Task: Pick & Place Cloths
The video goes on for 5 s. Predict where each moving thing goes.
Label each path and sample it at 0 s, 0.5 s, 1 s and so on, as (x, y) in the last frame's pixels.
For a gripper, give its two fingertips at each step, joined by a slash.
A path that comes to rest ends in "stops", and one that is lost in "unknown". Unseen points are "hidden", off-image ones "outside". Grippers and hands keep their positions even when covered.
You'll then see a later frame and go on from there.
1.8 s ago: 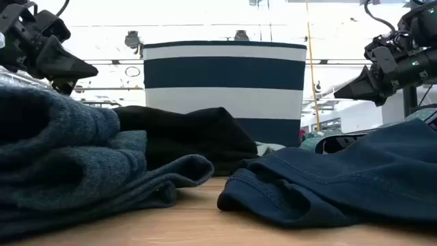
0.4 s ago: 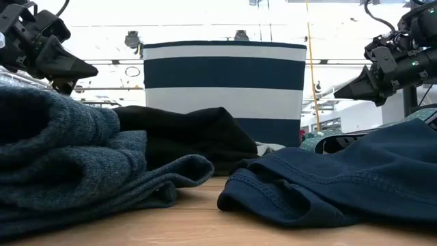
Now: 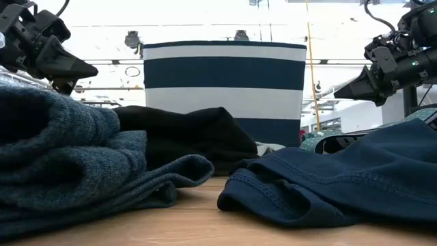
robot's left gripper: (97, 72)/(96, 70) (97, 72)/(96, 70) (97, 72)/(96, 70) (97, 72)/(96, 70) (97, 72)/(96, 70) (97, 72)/(96, 70) (97, 72)/(96, 70) (102, 73)/(101, 71) (107, 28)/(106, 26) (109, 37)/(109, 35) (108, 30)/(108, 29)
robot's right gripper: (334, 95)/(334, 95) (334, 95)/(334, 95) (334, 95)/(334, 95) (334, 95)/(334, 95) (334, 95)/(334, 95) (334, 95)/(334, 95) (334, 93)/(334, 93) (329, 60)/(329, 61) (330, 46)/(330, 46) stops

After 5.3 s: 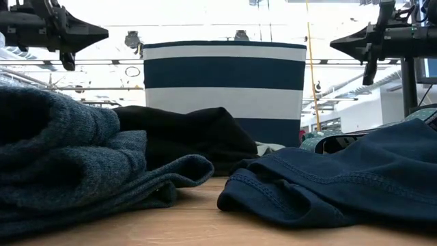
robot's left gripper: (109, 33)/(109, 31) (109, 35)/(109, 33) (110, 38)/(109, 36) (110, 43)/(110, 42) (110, 43)/(110, 42) (110, 43)/(110, 41) stops
robot's right gripper: (330, 43)/(330, 44) outside outside outside (347, 50)/(347, 51) (346, 72)/(353, 73) (361, 104)/(373, 102) (352, 123)/(368, 123) (349, 135)/(367, 136) (343, 144)/(361, 147) (353, 161)/(367, 164)

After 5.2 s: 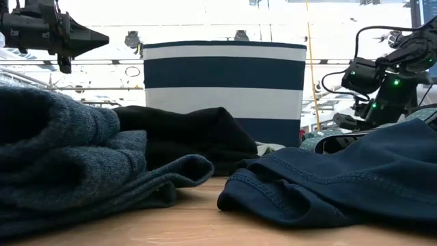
black sock: hidden hidden (332, 92) (318, 5) hidden hidden hidden (229, 9) (240, 22) (225, 17) (198, 3)
robot's left gripper: (110, 39)/(110, 38) (109, 36)/(109, 35) (106, 21)/(106, 19) (102, 12)/(102, 9) outside outside outside outside outside outside outside
robot's right gripper: (357, 161)/(364, 163) (337, 133)/(337, 133) (328, 71)/(328, 71) outside outside outside outside outside outside outside outside

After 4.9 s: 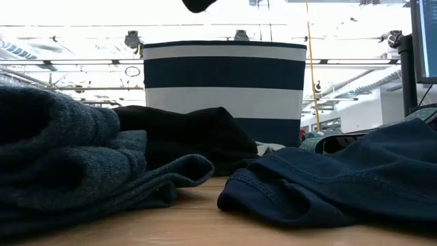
black sock: (198, 3) hidden hidden hidden (170, 2) (168, 2) (164, 3) (162, 3) hidden hidden hidden

